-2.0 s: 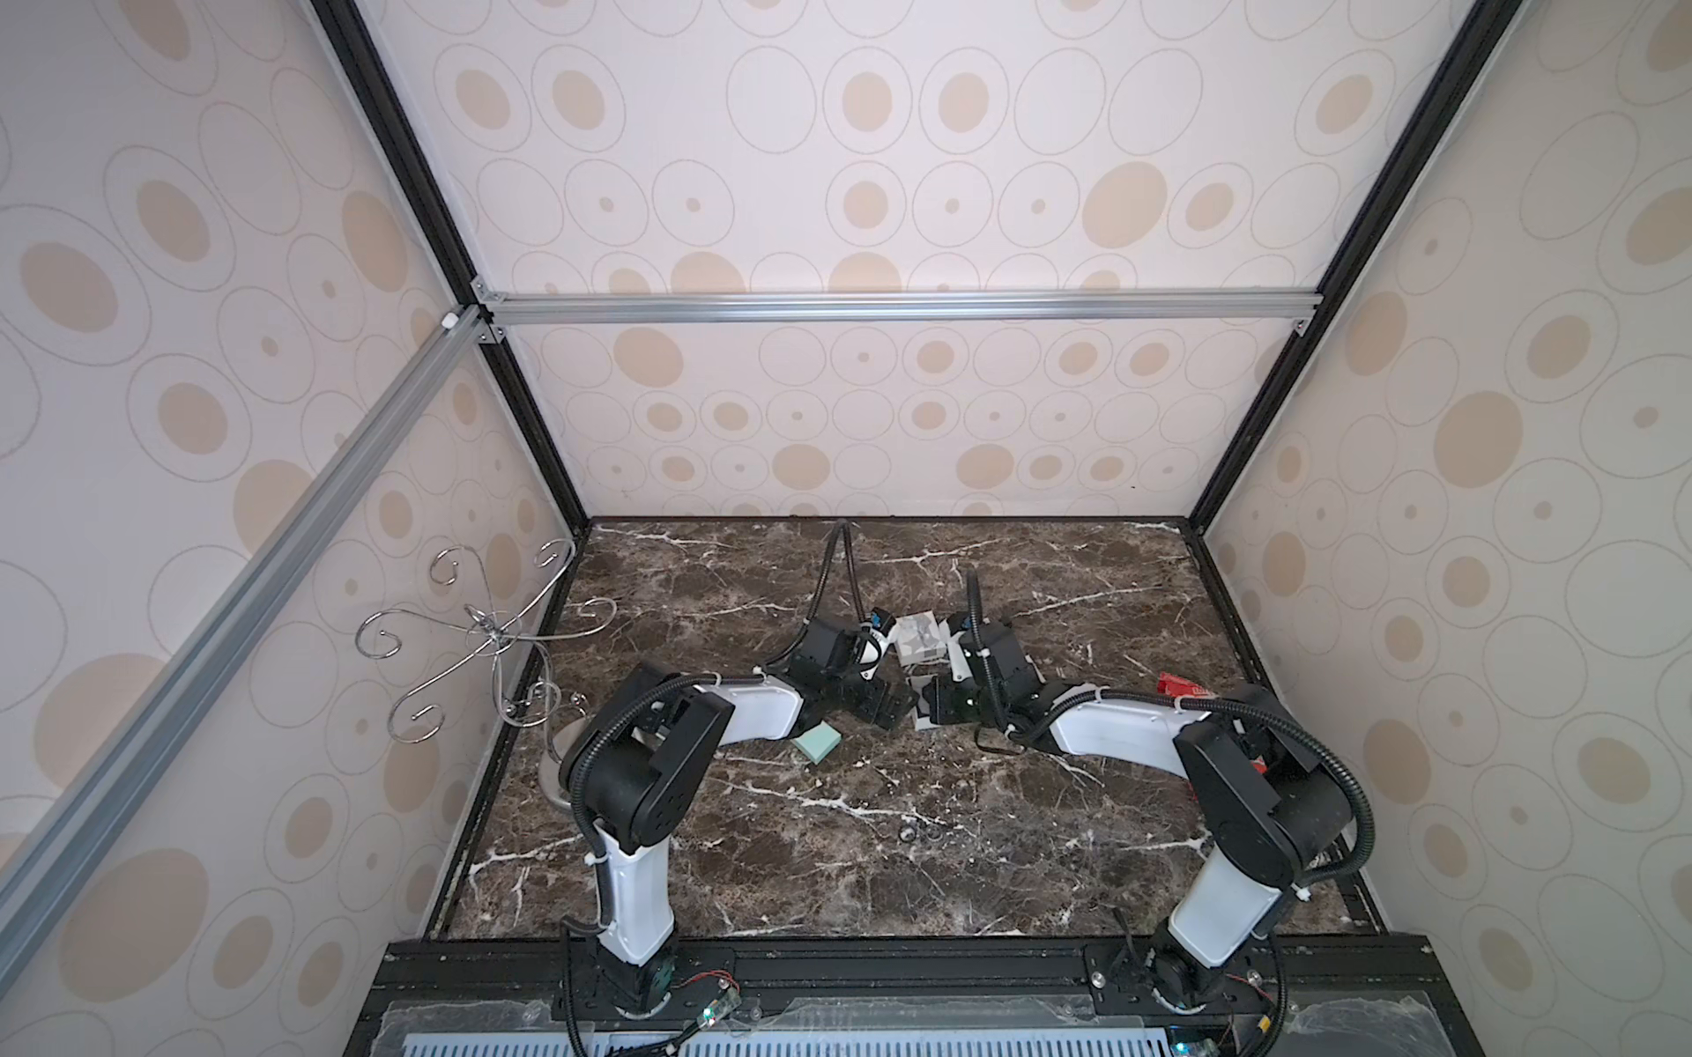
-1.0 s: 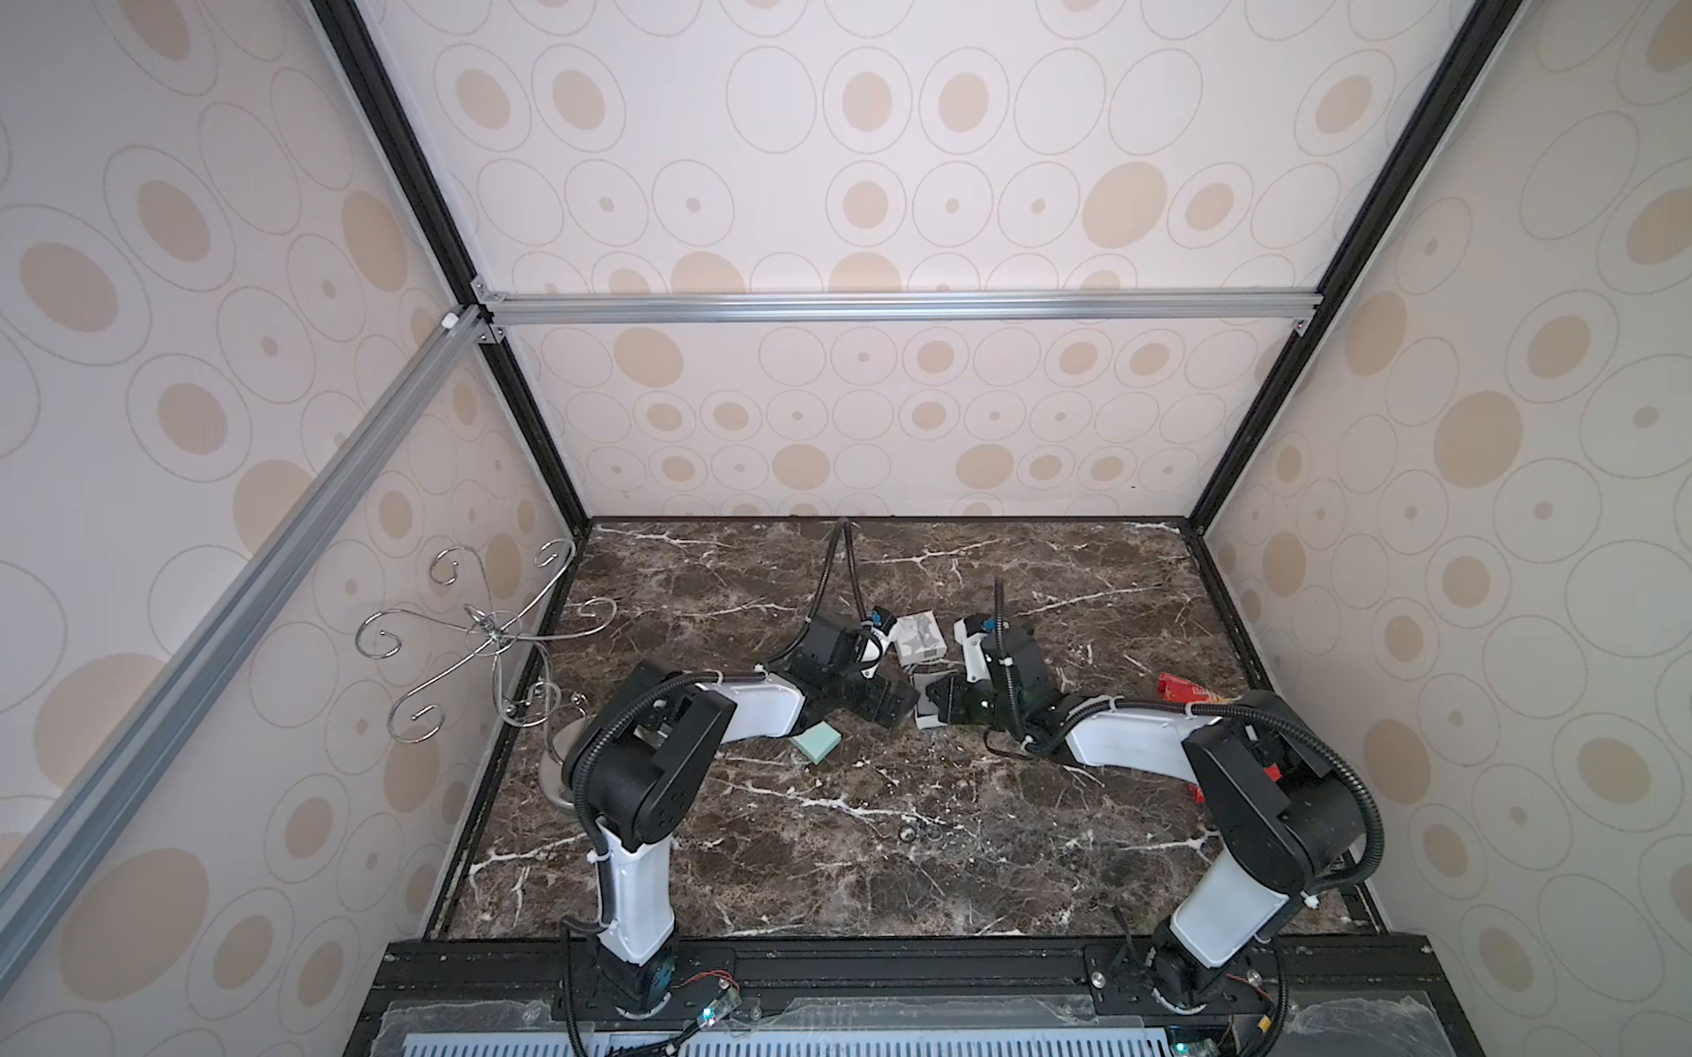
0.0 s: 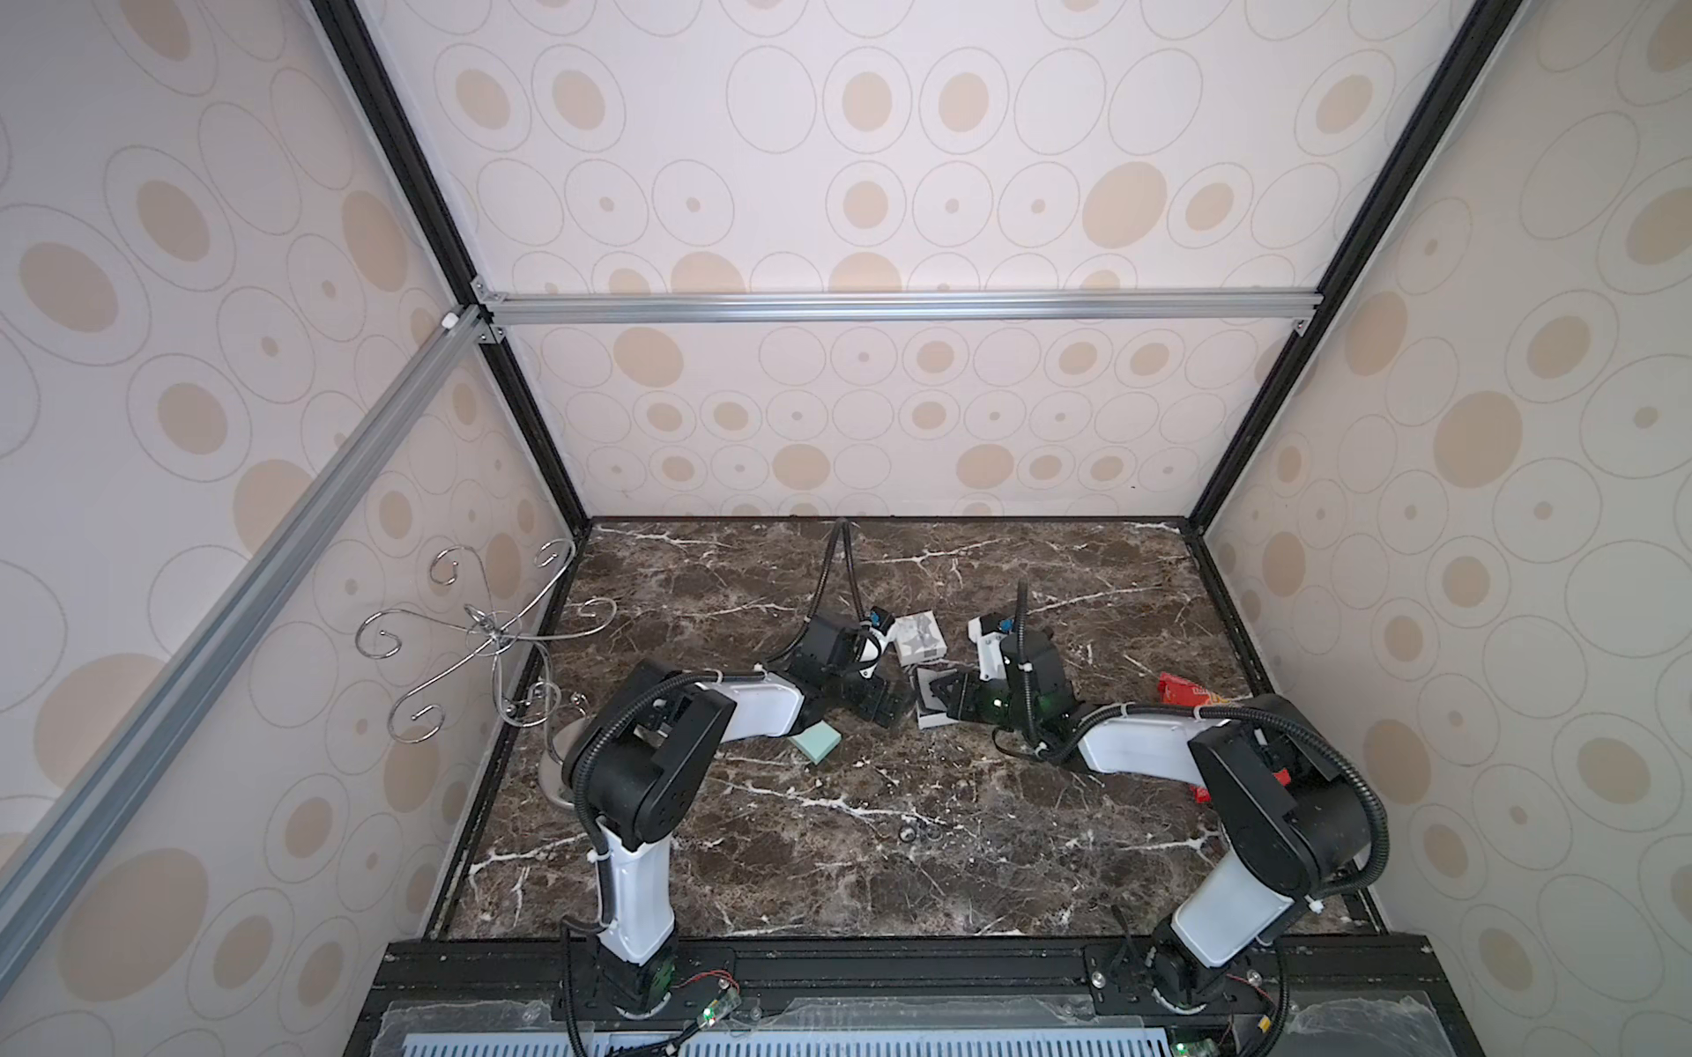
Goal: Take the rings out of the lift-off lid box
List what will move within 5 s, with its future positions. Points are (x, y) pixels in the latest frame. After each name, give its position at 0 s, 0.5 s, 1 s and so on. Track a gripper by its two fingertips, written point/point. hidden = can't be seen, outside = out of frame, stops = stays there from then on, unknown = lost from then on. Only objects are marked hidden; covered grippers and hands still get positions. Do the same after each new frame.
robot's right gripper: (934, 685)/(936, 685) (935, 688)/(937, 688) (937, 692)/(939, 693) (938, 695)/(940, 695) (939, 696)/(940, 696) (938, 691)/(939, 692) (937, 689)/(939, 690) (938, 689)/(939, 689) (939, 682)/(940, 682) (954, 679)/(956, 679) (966, 800)/(968, 799)

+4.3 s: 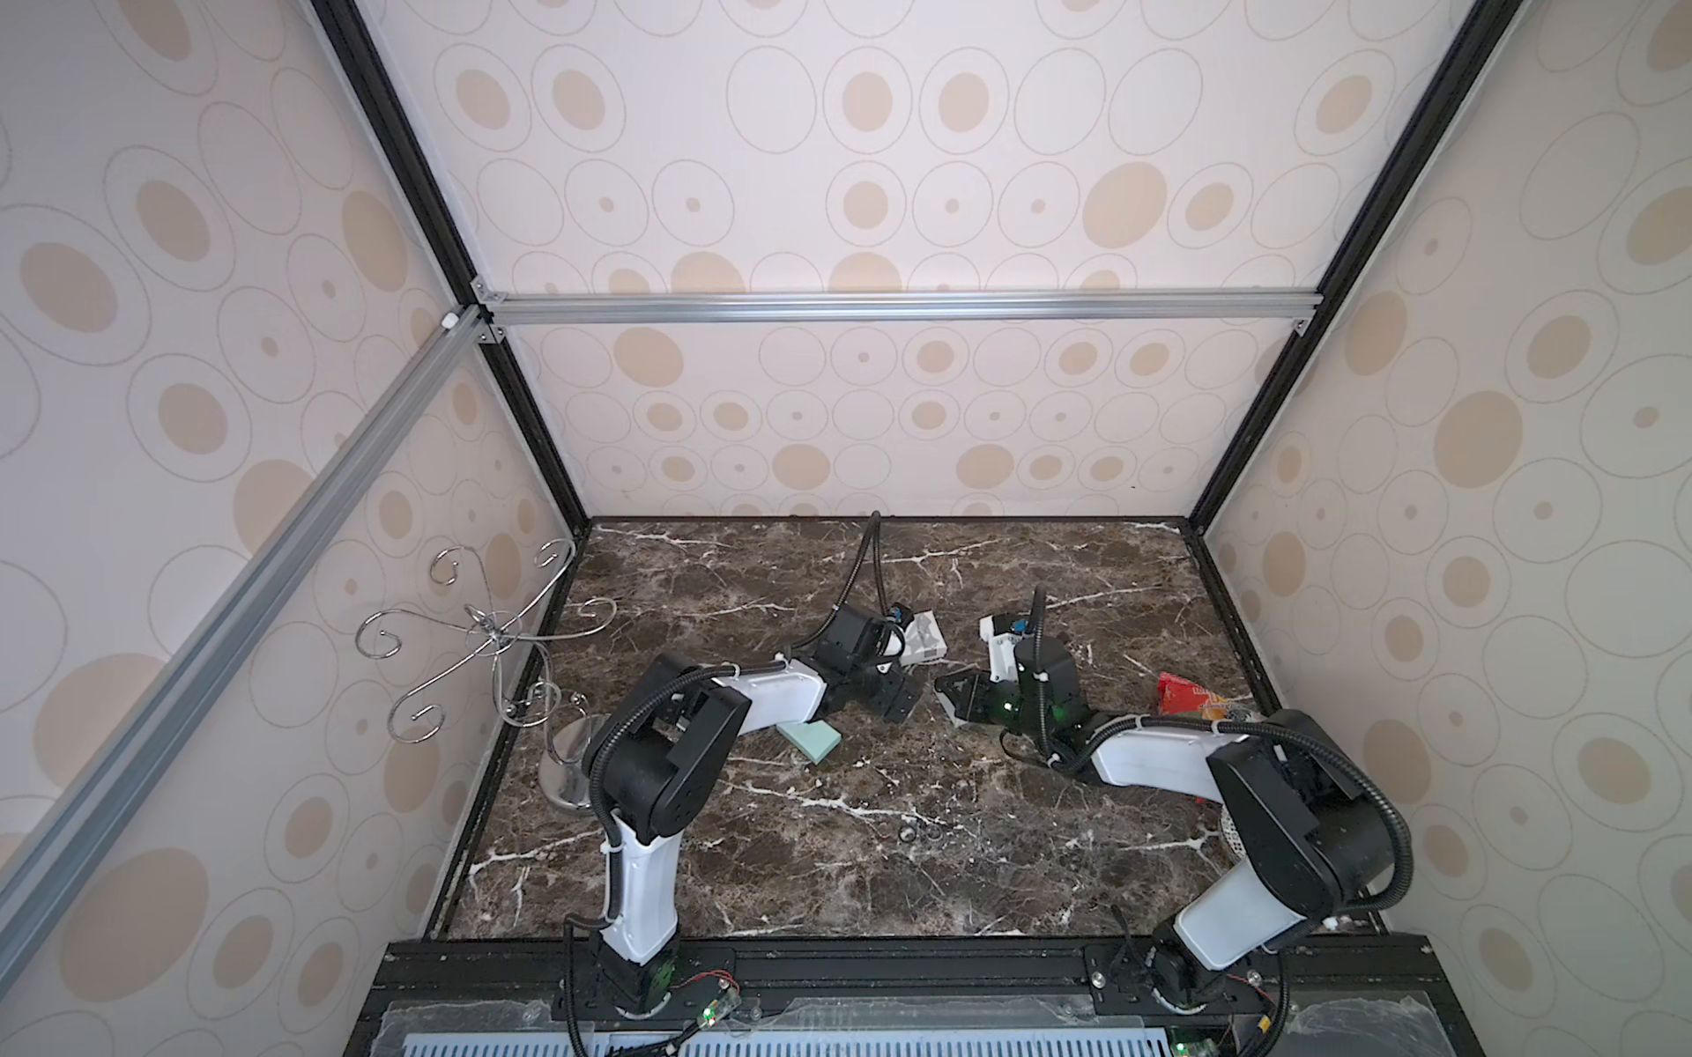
robot's right gripper: (942, 680)/(944, 681) (969, 734)/(971, 733) (968, 844)/(970, 844) (956, 828)/(958, 827) (967, 816)/(981, 813) (963, 701)/(1016, 685) (965, 694)/(1018, 668) (960, 692)/(1011, 664) stops

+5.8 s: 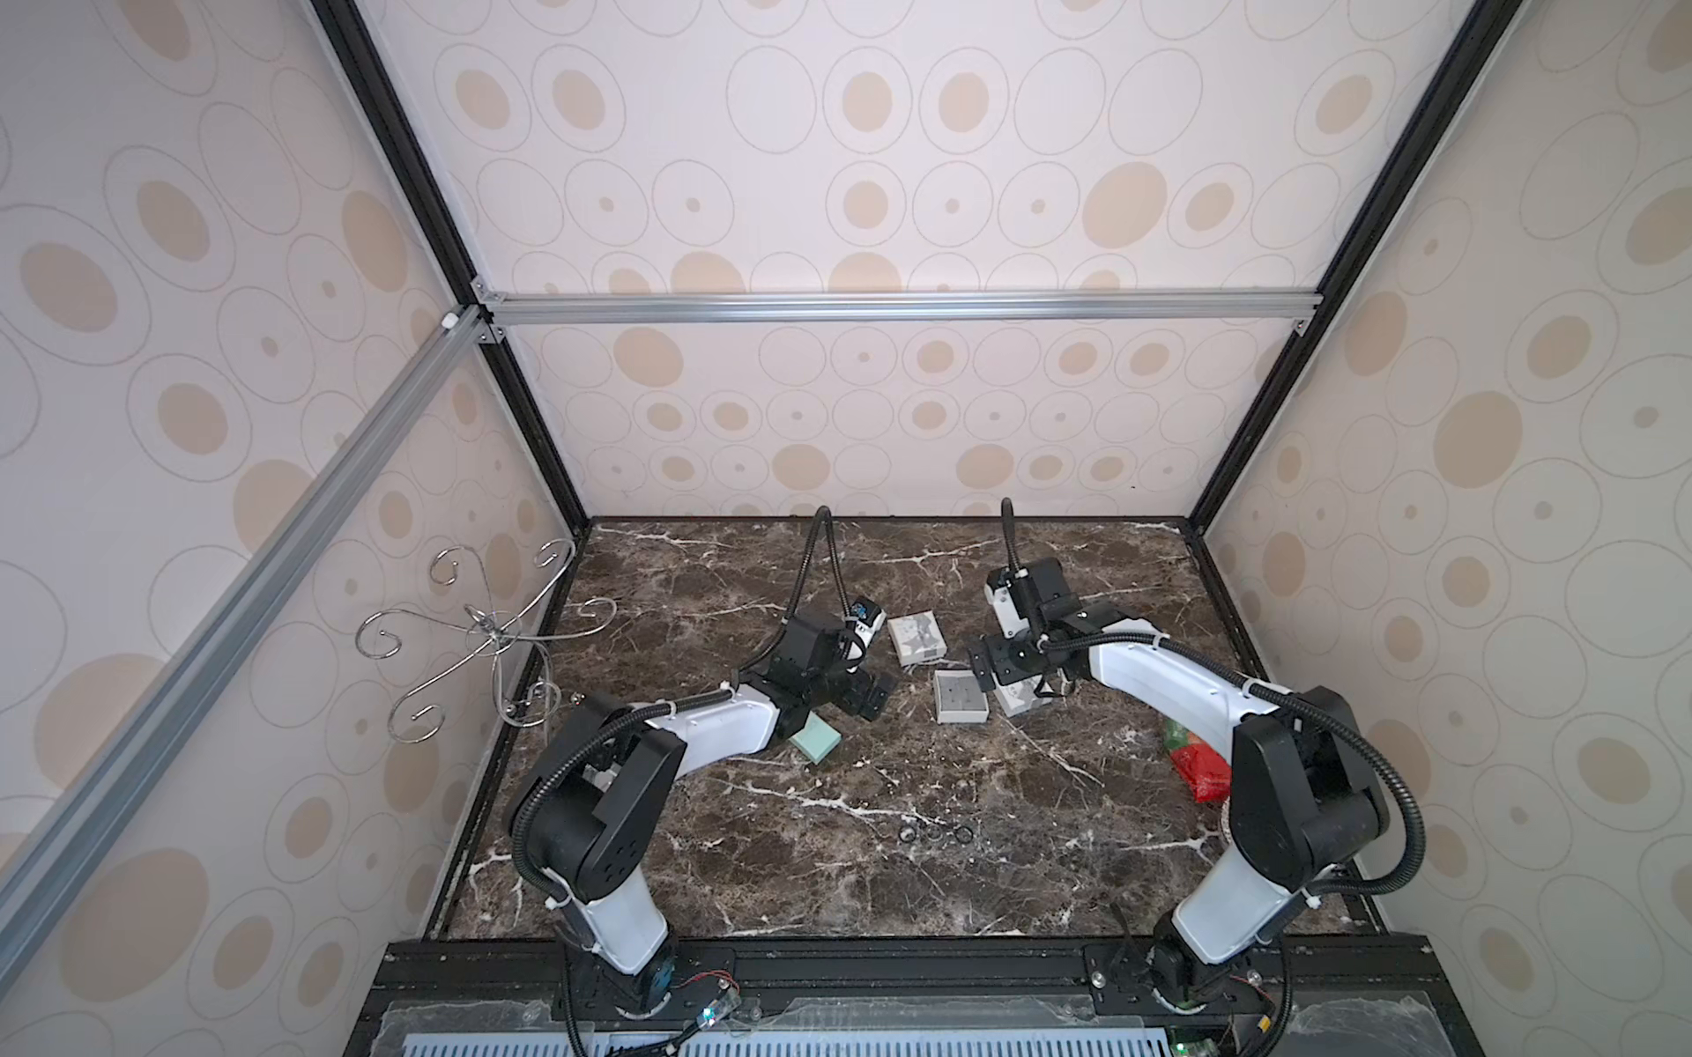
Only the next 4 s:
white box lid with bow: (1018, 684) (1018, 684) (1019, 685) (1021, 688) (1023, 689) (1014, 690) (997, 692) (976, 696) (964, 696)
robot's right gripper: (975, 667)/(1031, 648) (989, 692)/(1044, 677) (993, 692)/(1045, 679) (993, 682)/(1041, 671) (998, 683)/(1039, 674) (1011, 673)/(1053, 671) (972, 677)/(1014, 679) (953, 671)/(995, 673) (943, 676)/(985, 677)

